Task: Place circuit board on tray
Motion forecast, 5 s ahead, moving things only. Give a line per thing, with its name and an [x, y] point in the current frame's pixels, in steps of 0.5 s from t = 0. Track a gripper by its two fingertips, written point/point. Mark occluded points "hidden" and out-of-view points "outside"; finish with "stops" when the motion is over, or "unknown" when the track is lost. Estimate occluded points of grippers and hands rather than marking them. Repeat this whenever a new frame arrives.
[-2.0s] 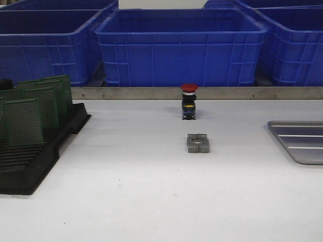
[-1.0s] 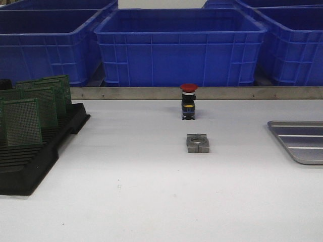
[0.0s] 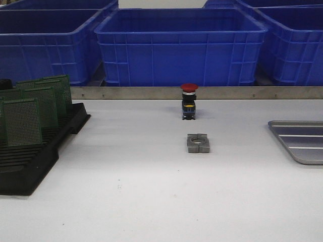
green perforated circuit board: [23, 123] [23, 123] [21, 121] [45, 99] [101, 69] [147, 67] [192, 64] [201, 64] [201, 64] [200, 64] [202, 67]
left gripper: outside [15, 97]/[26, 79] [22, 121]/[26, 103] [48, 98]/[47, 89] [106, 67]/[105, 61] [151, 65]/[150, 58] [196, 62]/[194, 56] [205, 62]/[204, 55] [205, 62]/[204, 55] [205, 62]/[204, 56] [201, 65]/[202, 54]
right gripper: outside outside outside outside outside outside outside outside [269, 62]/[264, 48] [222, 76]/[220, 65] [209, 96]/[213, 89]

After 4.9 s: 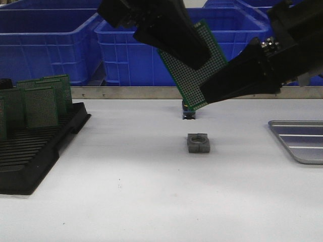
green perforated circuit board: [196, 66] [226, 74] [252, 98] [278, 122] [299, 142] stops
green perforated circuit board: [41, 108] [41, 108] [41, 108] [41, 108] [41, 108] [40, 108] [39, 108] [40, 98] [81, 58] [160, 58] [188, 56]
left gripper: [203, 64]/[202, 56] [194, 67]/[202, 43] [167, 63]/[176, 40] [139, 59]/[149, 38] [109, 61]/[120, 41] [73, 86]/[82, 64] [37, 111]/[44, 88] [46, 94]/[45, 85] [87, 50]/[86, 44] [167, 50]/[167, 44] [196, 48]/[196, 40]
right gripper: [204, 96]/[208, 89] [228, 98]/[232, 91] [259, 101]/[261, 93] [291, 103]/[290, 95] [316, 104]/[313, 96] [314, 101]/[311, 93] [312, 98]/[309, 90] [306, 88]/[302, 80] [275, 52]/[274, 40] [213, 65]/[222, 39] [192, 74]/[199, 60]

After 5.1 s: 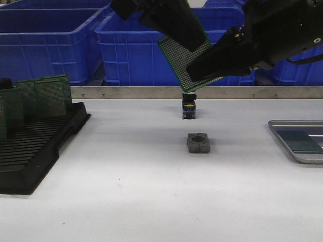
green perforated circuit board: [191, 55] [205, 65] [285, 112] [314, 139] [309, 144] stops
left gripper: [199, 47]/[199, 39] [182, 49]/[193, 28] [156, 40]/[165, 20] [146, 36]/[154, 18] [117, 11]/[120, 0] outside outside outside outside outside outside
right gripper: [190, 75]/[196, 65] [201, 82]/[205, 75] [279, 118]/[281, 105] [311, 127]/[313, 93] outside outside outside outside outside outside outside

